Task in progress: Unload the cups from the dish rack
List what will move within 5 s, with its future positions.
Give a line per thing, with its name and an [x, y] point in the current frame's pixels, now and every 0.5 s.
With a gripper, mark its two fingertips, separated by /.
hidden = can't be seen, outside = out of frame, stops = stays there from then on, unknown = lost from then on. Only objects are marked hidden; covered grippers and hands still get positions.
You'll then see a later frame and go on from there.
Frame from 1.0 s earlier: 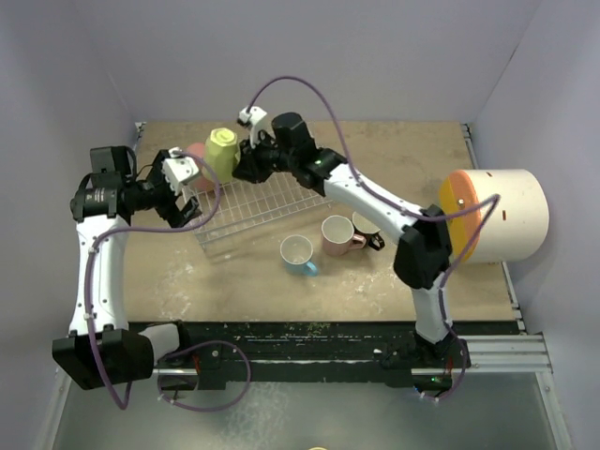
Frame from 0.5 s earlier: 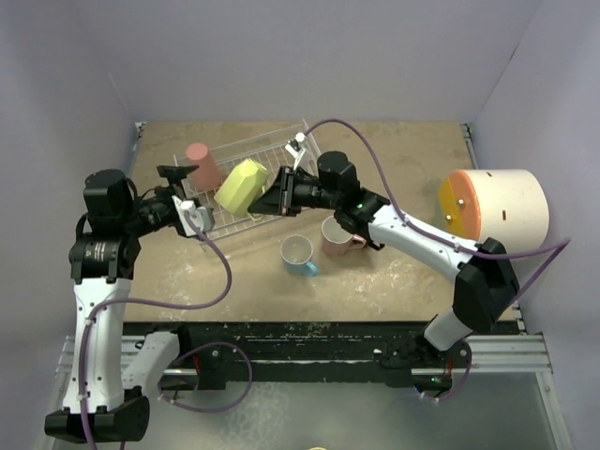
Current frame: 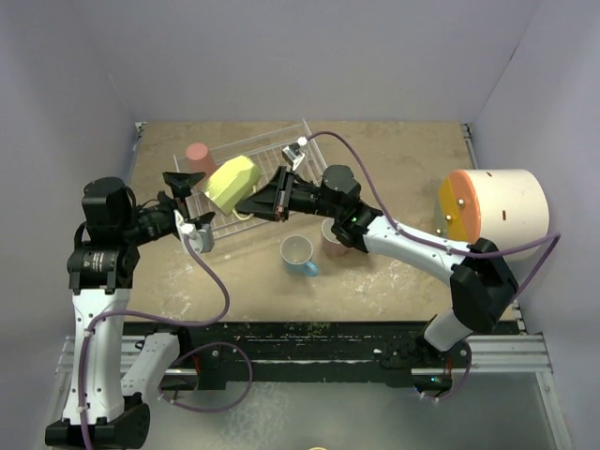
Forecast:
yellow-green mug: [232, 185] [224, 209] [237, 236] [241, 262] [252, 264] stops
salmon pink tumbler: [202, 167] [202, 167] [202, 167] [202, 167] [202, 167] [202, 167] [202, 167] [202, 167] [203, 169] [211, 174] [219, 174]
robot's left gripper: [206, 174]/[215, 211] [215, 188]/[217, 193] [249, 226]/[248, 232] [249, 249]/[248, 254] [256, 253]/[255, 258] [262, 244]/[258, 266] [229, 190]/[231, 223] [172, 146]/[198, 163] [183, 146]/[209, 158] [200, 157]/[219, 166] [209, 159]/[227, 170]
robot's right gripper: [236, 208]/[237, 209] [224, 235]/[225, 236] [300, 179]/[305, 184] [331, 176]/[343, 180] [336, 178]/[350, 182] stops

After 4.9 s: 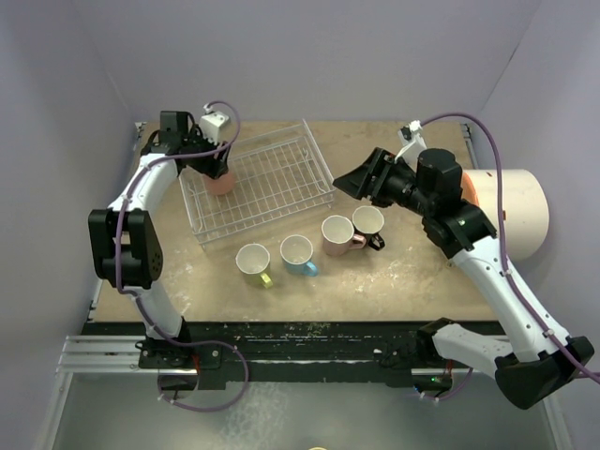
salmon pink tumbler: [217, 175] [232, 163] [249, 127] [251, 131] [253, 139] [327, 152] [377, 218] [373, 251] [361, 265] stops
robot's left gripper: [209, 158]/[227, 170] [223, 147]/[239, 158] [237, 109]/[245, 122] [240, 113]/[245, 122] [241, 122]/[245, 130] [196, 137]/[221, 151] [165, 183]/[194, 192] [170, 195]/[199, 202] [172, 196]/[201, 203] [176, 205]/[204, 212] [174, 203]/[202, 207]
robot's right gripper: [336, 181]/[352, 186] [332, 182]/[348, 186] [313, 152]/[319, 158] [277, 142]/[278, 150] [262, 136]/[262, 136] [331, 139]/[332, 140] [375, 224]/[376, 224] [362, 252]/[362, 251] [345, 272]/[346, 272] [340, 277]/[350, 272] [324, 240]/[360, 229]

